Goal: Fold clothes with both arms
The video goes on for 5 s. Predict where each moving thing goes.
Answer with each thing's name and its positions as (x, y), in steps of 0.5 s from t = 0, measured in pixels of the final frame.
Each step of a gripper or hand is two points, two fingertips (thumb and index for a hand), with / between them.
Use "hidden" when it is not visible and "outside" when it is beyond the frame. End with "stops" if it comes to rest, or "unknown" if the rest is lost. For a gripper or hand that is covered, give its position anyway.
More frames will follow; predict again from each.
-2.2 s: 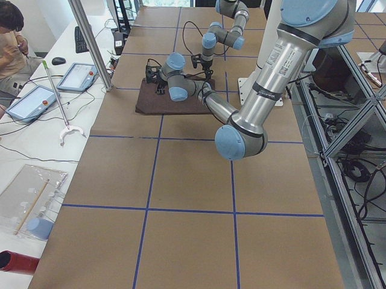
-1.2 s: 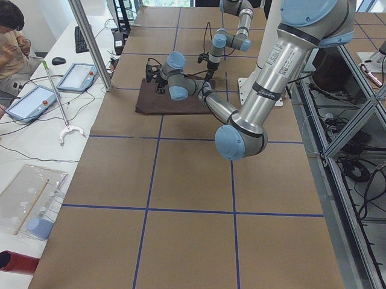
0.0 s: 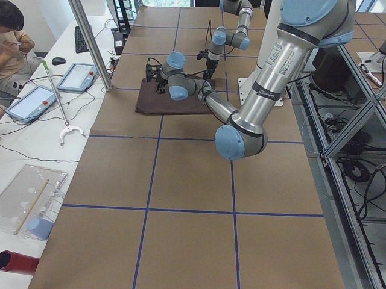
dark brown shirt: (177, 96) (177, 96) (178, 95) (178, 95) (179, 94) (179, 94) (180, 93) (180, 93) (181, 92) (182, 91) (185, 90)
robot's left gripper: (157, 91)/(156, 82) (157, 91)/(156, 82) (157, 91)/(156, 82) (180, 94)/(178, 85) (210, 104)/(207, 96) (217, 109)/(213, 102) (217, 111)/(214, 105) (216, 109)/(215, 108) (216, 103)/(216, 103) (220, 87)/(220, 87) (224, 70)/(224, 70)
robot's right gripper: (205, 84)/(209, 79) (206, 82)/(207, 81) (206, 80)/(206, 79) (207, 77)/(207, 76) (207, 76)/(208, 76) (207, 76)/(208, 76) (207, 76)/(208, 76) (207, 76)/(208, 76) (208, 76)/(208, 76) (214, 70)/(214, 70) (216, 58)/(217, 58)

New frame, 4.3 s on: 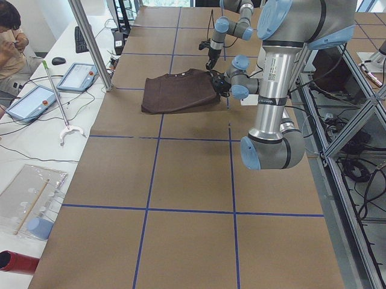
dark brown shirt: (182, 92) (184, 91) (186, 90) (183, 91) (176, 93) stops
hand on the right: (17, 44)/(16, 48) (17, 44)/(16, 48) (17, 44)/(16, 48) (17, 44)/(17, 49) (18, 45)/(19, 49) (18, 45)/(19, 49) (18, 45)/(19, 49) (18, 46)/(21, 51) (20, 48)/(24, 52) stops
robot's left gripper: (218, 95)/(218, 94) (227, 73)/(227, 73) (207, 76)/(207, 75) (181, 89)/(181, 88) (155, 98)/(155, 98) (143, 101)/(143, 93) (148, 96)/(148, 87) (148, 105)/(150, 95) (131, 141)/(138, 129) (129, 187)/(140, 168) (151, 210)/(157, 189)
robot's right gripper: (209, 75)/(209, 74) (220, 61)/(221, 60) (202, 59)/(202, 59) (185, 66)/(185, 66) (170, 74)/(172, 73) (155, 66)/(162, 63) (157, 60)/(164, 57) (158, 43)/(164, 40) (162, 16)/(165, 11) (175, 5)/outside (177, 6)/(178, 1)

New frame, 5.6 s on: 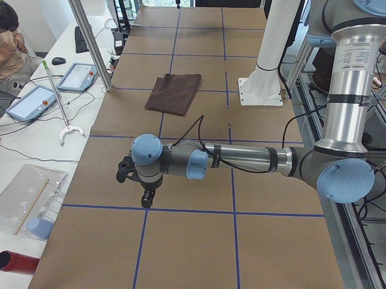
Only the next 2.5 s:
hand on the right: (20, 48)/(25, 52) (19, 47)/(22, 52) (18, 46)/(19, 51) (17, 46)/(17, 50) stops
robot's left gripper: (150, 203)/(157, 182) (161, 203)/(167, 181) stops

